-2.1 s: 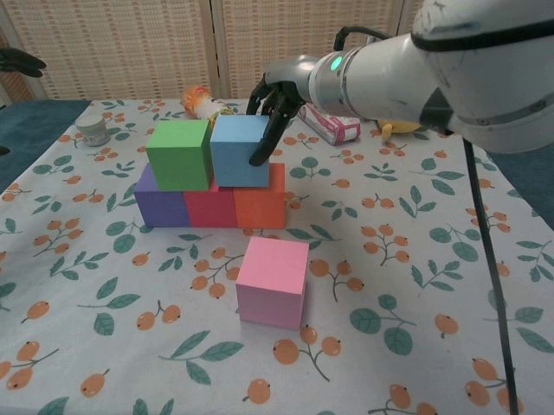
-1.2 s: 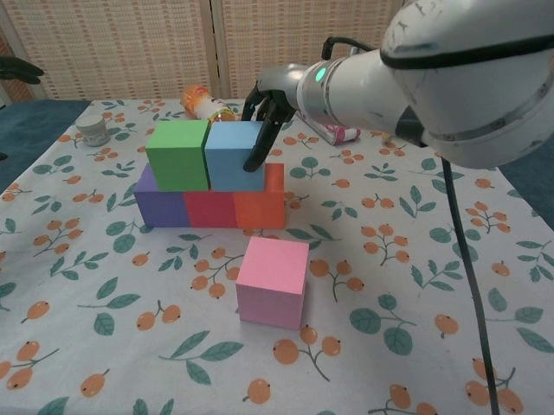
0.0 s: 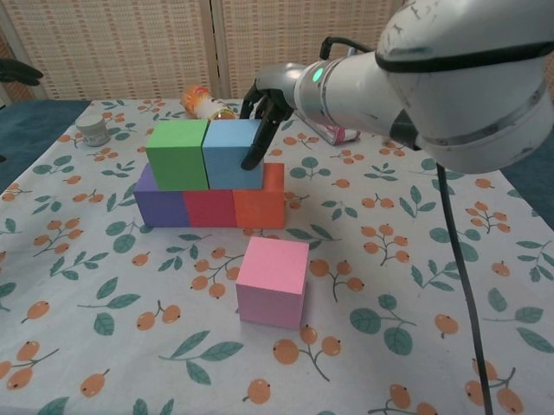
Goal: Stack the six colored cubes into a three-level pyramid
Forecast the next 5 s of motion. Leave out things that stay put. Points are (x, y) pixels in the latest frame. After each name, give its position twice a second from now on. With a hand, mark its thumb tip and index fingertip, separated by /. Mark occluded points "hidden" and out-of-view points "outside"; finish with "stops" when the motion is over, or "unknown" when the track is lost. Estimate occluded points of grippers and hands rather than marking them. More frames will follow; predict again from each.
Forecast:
left robot hand: (4, 159)/(42, 76) (5, 161)/(43, 78) (6, 161)/(43, 78) (10, 157)/(47, 74) (3, 154)/(37, 72) (0, 157)/(31, 75) (0, 160)/(32, 78) (0, 163)/(28, 80) stops
right robot hand: (244, 168)/(241, 124) (241, 169)/(240, 125) (242, 169)/(237, 106) (247, 165)/(239, 96) (320, 124)/(292, 41) (376, 196)/(309, 104) (352, 284)/(281, 186) (302, 307)/(252, 207) (290, 315)/(244, 215) (283, 319)/(241, 220) (283, 310)/(243, 222)

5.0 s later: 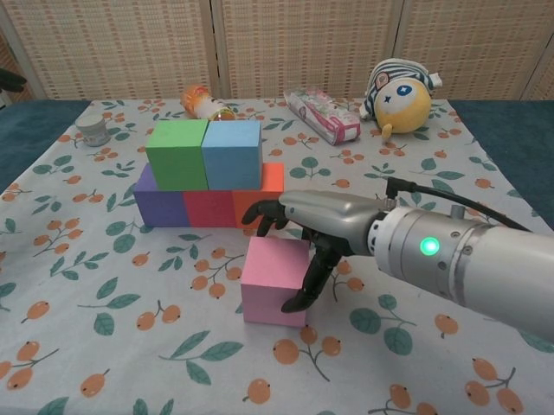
pink cube: (275, 281) (273, 275) (304, 210) (295, 118) (228, 86) (199, 93) (191, 99) (196, 105) stops
left robot hand: (0, 164)/(26, 81) (0, 164)/(24, 81) (2, 164)/(32, 81) (5, 167)/(38, 86) (4, 170)/(36, 89) (3, 172)/(35, 91) (3, 174)/(36, 94) (4, 176)/(36, 97) (5, 177)/(37, 99) (8, 178)/(39, 99) (11, 177)/(42, 99)
right robot hand: (283, 310)/(243, 222) (275, 302)/(247, 239) (310, 233)/(271, 175) (303, 136)/(257, 84) (235, 97)/(197, 52) (204, 103)/(172, 60) (195, 109)/(166, 67) (199, 116)/(171, 74) (199, 118)/(171, 76) (200, 112)/(164, 55) (202, 116)/(165, 57)

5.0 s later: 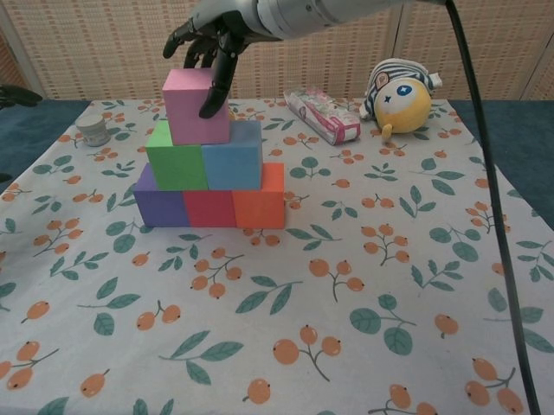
left robot hand: (11, 177)/(42, 99) (12, 178)/(43, 99) (22, 187)/(58, 112) (73, 209)/(116, 141) (103, 224)/(147, 157) (116, 226)/(158, 159) (117, 227)/(161, 160) (118, 227)/(161, 160) (114, 227)/(158, 160) (93, 225)/(135, 158) (76, 236)/(116, 169)
right robot hand: (202, 116)/(165, 57) (205, 115)/(171, 55) (255, 78)/(225, 14) (282, 118)/(262, 59) (269, 142)/(255, 86) (263, 145)/(250, 89) (264, 146)/(249, 91) (264, 152)/(249, 94) (267, 153)/(250, 93) (293, 150)/(274, 90) (315, 160)/(293, 100)

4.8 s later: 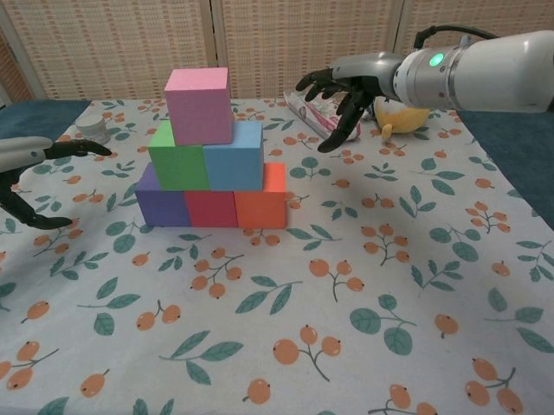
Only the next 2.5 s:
left robot hand: (72, 221)/(111, 154) (82, 257)/(125, 192) (92, 261)/(135, 197) (100, 264)/(142, 200) (100, 260)/(142, 199) (70, 221)/(110, 153)
right robot hand: (320, 150)/(298, 89) (307, 176)/(286, 116) (293, 185)/(272, 124) (285, 190)/(265, 129) (288, 189)/(266, 128) (308, 168)/(285, 104)

